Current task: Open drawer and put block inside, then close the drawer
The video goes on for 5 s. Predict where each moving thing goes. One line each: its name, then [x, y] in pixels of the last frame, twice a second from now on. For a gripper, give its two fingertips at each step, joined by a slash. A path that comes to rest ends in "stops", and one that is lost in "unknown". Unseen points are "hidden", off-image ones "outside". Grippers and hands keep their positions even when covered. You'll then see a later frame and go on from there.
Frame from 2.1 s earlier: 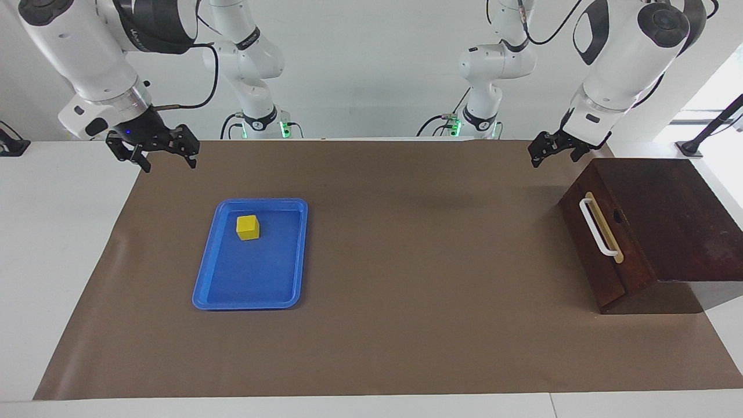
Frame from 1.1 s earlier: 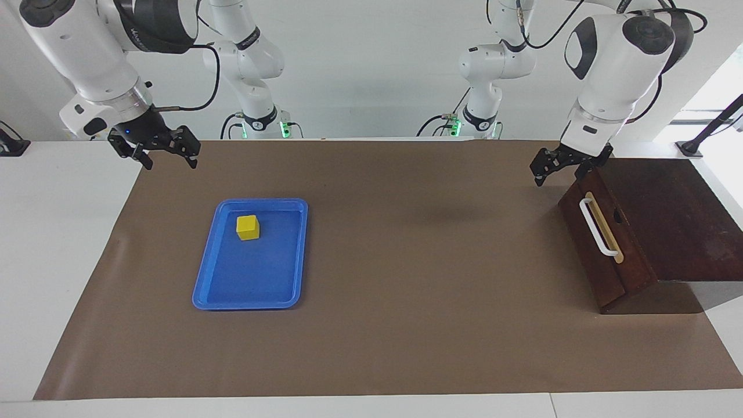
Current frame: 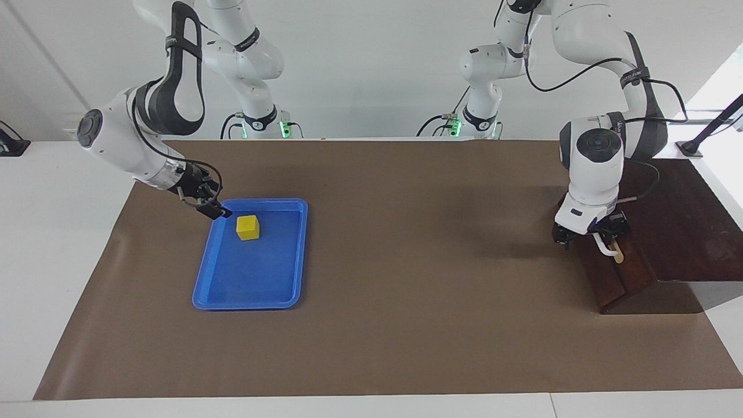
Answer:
yellow block: [247, 228] [247, 228] [247, 228] [247, 228] [247, 228] [247, 228] [247, 228] [247, 225] [265, 224] [313, 218] [377, 216]
wooden drawer with white handle: [648, 230] [620, 230] [588, 230] stops
robot's left gripper: [568, 246]/[607, 241] [536, 250]/[573, 246] [497, 244]/[532, 238] [502, 216]/[538, 205] [458, 148]/[486, 129] [472, 166]/[483, 139] [459, 190]/[456, 161] [439, 196]/[434, 168] [440, 199]/[432, 171] [436, 205]/[426, 177] [406, 218]/[394, 192]
robot's right gripper: [220, 190]/[229, 214] [235, 203]/[239, 230] [231, 211]/[233, 238] [237, 212]/[238, 239] [240, 210]/[242, 237] [240, 210]/[243, 237] [241, 211]/[244, 236] [244, 216]/[246, 231] [249, 220]/[251, 237] [322, 211]/[327, 227] [372, 208]/[375, 225]

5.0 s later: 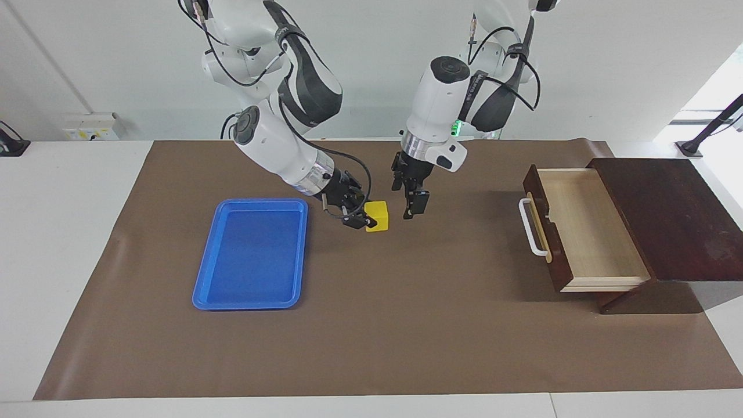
yellow block: [376, 216] [382, 215] [382, 215] [380, 216] [380, 215] [381, 214] [425, 204] [540, 186] [578, 198] [567, 208] [567, 212]
robot's left gripper: [408, 218]/[396, 192] [400, 223]/[388, 197] [399, 224]/[388, 199] [391, 230]/[381, 205] [389, 229]/[383, 213] [388, 228]/[382, 212] [430, 220]/[425, 202] [566, 201]/[558, 182] [582, 218]/[576, 200] [574, 222]/[569, 203] [585, 218]/[575, 190]
robot's right gripper: [370, 208]/[373, 224] [377, 207]/[380, 224] [377, 207]/[379, 224] [376, 208]/[378, 225] [375, 206]/[378, 224] [376, 202]/[378, 225] [374, 197]/[375, 228] [371, 198]/[372, 229] [329, 201]/[326, 235] [274, 195]/[281, 224] [210, 186]/[238, 201]

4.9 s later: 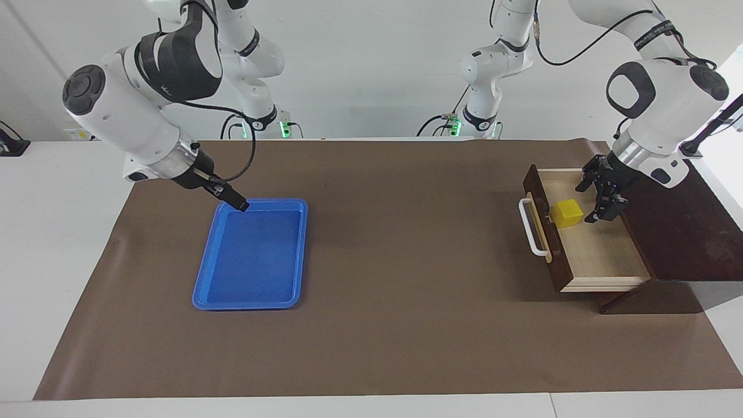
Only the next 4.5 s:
yellow block: [567, 212] [569, 212] [571, 212] [604, 212] hidden hidden hidden hidden hidden hidden
wooden drawer with white handle: [585, 230] [585, 230] [587, 230] [622, 230] [643, 230] stops
robot's left gripper: [589, 220]/[579, 192] [541, 227]/[531, 198] [548, 234]/[538, 205] [590, 234]/[577, 205] [613, 233]/[598, 205] [605, 229]/[598, 199] [562, 187]/[583, 166] [533, 170]/[565, 159] [531, 166]/[567, 160] [522, 165]/[558, 160]
robot's right gripper: [221, 190]/[245, 208] [172, 172]/[212, 175] [167, 153]/[208, 150] [165, 167]/[207, 165] stops

